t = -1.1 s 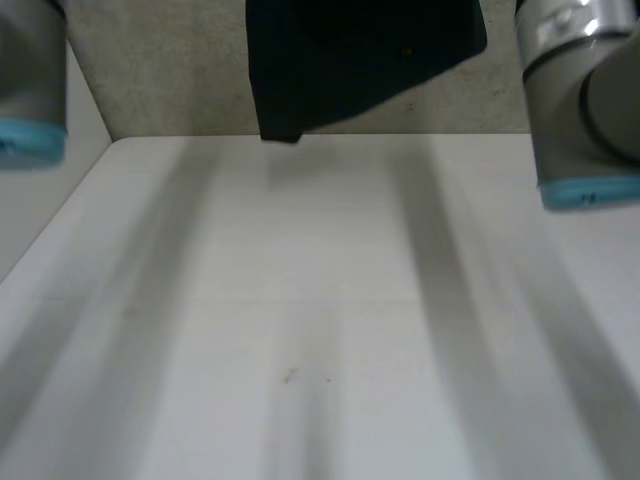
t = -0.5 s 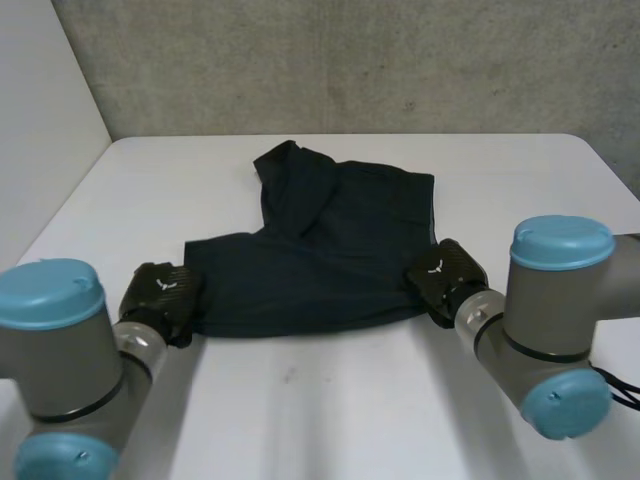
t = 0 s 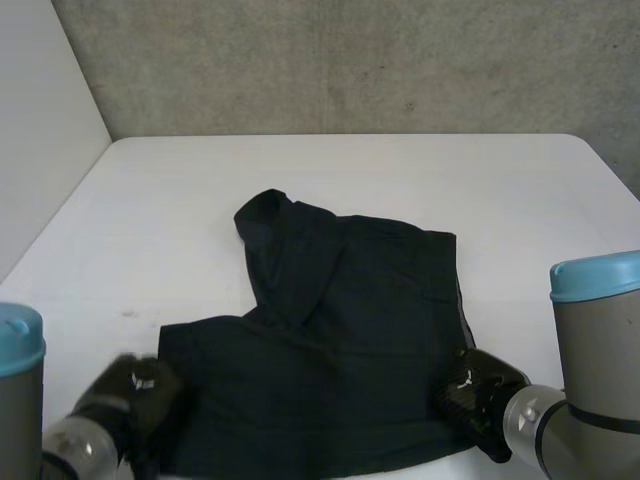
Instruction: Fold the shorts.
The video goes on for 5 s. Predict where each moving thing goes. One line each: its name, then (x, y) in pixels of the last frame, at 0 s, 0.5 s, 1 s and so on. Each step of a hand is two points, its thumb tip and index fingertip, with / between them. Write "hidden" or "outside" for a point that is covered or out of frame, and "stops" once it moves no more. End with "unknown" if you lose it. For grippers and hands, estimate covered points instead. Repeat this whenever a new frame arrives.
dark shorts: (322, 352) (318, 348) (316, 345) (314, 343) (311, 341) (310, 340) (308, 338) (308, 338) (308, 338) (310, 340) (313, 343)
left robot hand: (168, 452)/(182, 425) (238, 348)/(259, 318) (287, 280)/(310, 250) (264, 279)/(286, 251) (240, 278)/(262, 252) (212, 284)/(231, 260) (200, 284)/(215, 256) (200, 380)/(226, 325) (207, 378)/(226, 331) (203, 370)/(221, 327) (196, 360)/(216, 321)
right robot hand: (452, 432)/(438, 410) (443, 414)/(427, 389) (438, 402)/(420, 375) (438, 403)/(420, 375) (438, 404)/(420, 376) (438, 404)/(420, 376) (439, 404)/(421, 376) (442, 402)/(425, 374) (442, 405)/(425, 377) (446, 385)/(427, 358) (450, 360)/(430, 333)

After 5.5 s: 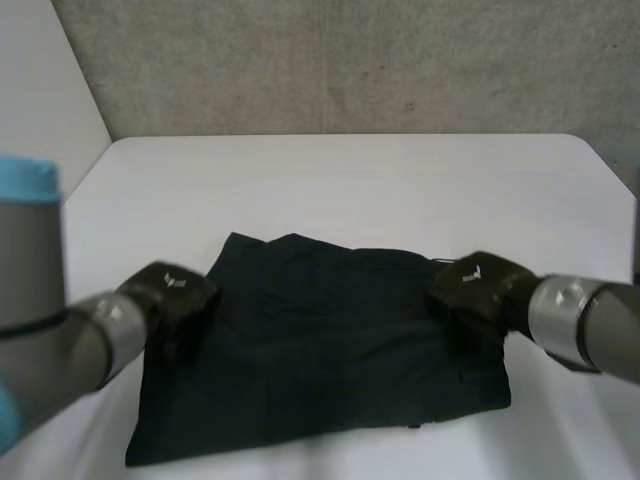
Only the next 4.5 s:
dark shorts: (316, 345) (332, 301) (339, 290) (336, 294) (331, 295) (358, 306) (340, 319) (315, 326) stops
left robot hand: (190, 350)/(210, 315) (218, 259)/(229, 234) (237, 245)/(253, 197) (229, 268)/(251, 195) (207, 280)/(231, 199) (199, 284)/(218, 187) (212, 255)/(230, 149) (248, 276)/(261, 171) (269, 370)/(277, 279) (261, 379)/(266, 293)
right robot hand: (455, 335)/(432, 308) (451, 276)/(434, 249) (463, 248)/(441, 192) (470, 275)/(448, 215) (466, 324)/(453, 289) (471, 284)/(455, 251) (391, 262)/(370, 191) (346, 300)/(320, 202) (372, 348)/(349, 268) (370, 352)/(350, 274)

